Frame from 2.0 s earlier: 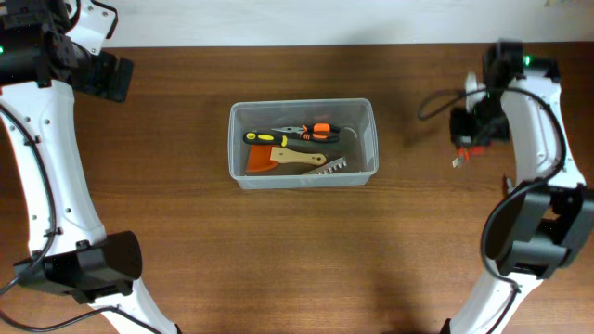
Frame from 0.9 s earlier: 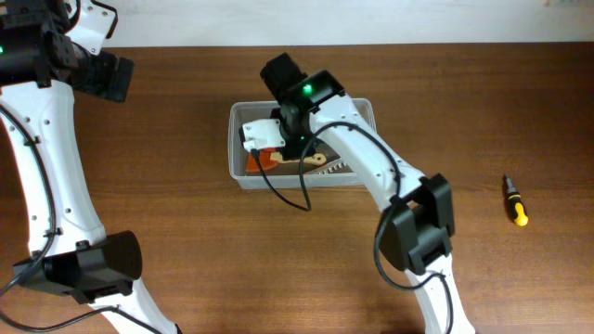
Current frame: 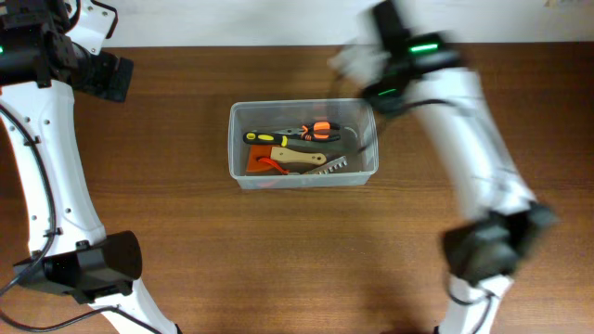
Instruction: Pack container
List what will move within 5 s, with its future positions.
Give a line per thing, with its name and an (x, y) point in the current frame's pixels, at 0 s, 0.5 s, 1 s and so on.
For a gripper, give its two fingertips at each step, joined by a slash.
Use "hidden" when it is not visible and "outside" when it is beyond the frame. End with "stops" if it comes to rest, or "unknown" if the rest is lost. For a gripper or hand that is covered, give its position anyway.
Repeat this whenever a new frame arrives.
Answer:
short yellow and black screwdriver: (516, 201) (516, 201) (516, 201) (516, 201) (513, 201) (501, 189) (484, 142) hidden hidden hidden hidden
robot's right gripper: (370, 105)/(388, 80) (502, 130)/(548, 134) (511, 177)/(544, 188) (501, 196)/(536, 202) (496, 203)/(519, 206) (495, 200)/(501, 202) (451, 113)/(457, 113) (336, 116)/(339, 111) (328, 135)/(329, 131) (329, 135)/(329, 130) (331, 153)/(338, 114)

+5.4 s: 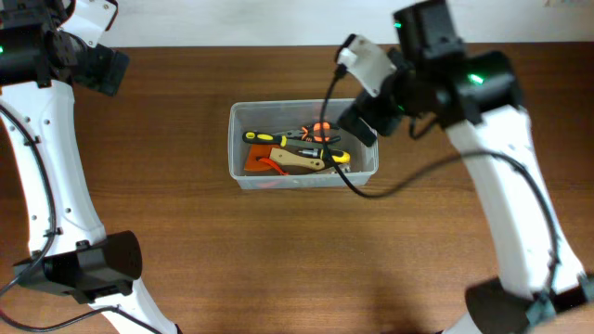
robot's left gripper: (58, 43)/(116, 70) (108, 52)/(158, 72) (149, 79)/(192, 94) (89, 80)/(158, 113) (98, 94)/(163, 124) stops
robot's right gripper: (342, 125)/(374, 82) (384, 124)/(430, 106) (431, 120)/(481, 121) (490, 179)/(565, 171) (517, 273)/outside (515, 287)/outside (526, 222)/outside (424, 225)/(473, 223) (418, 227)/(465, 225) stops

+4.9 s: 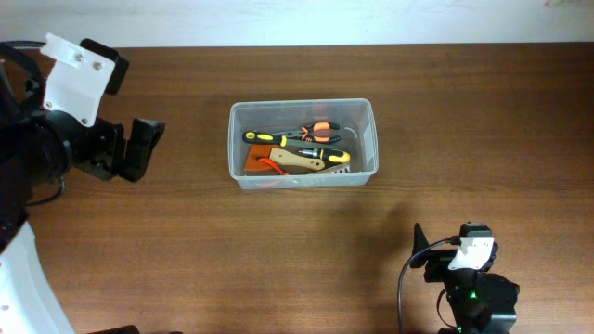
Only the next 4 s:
robot's left gripper: (98, 96)/(163, 126) (45, 74)/(140, 109) (89, 184)/(158, 183) (120, 220)/(176, 215) (144, 223)/(196, 223) stops

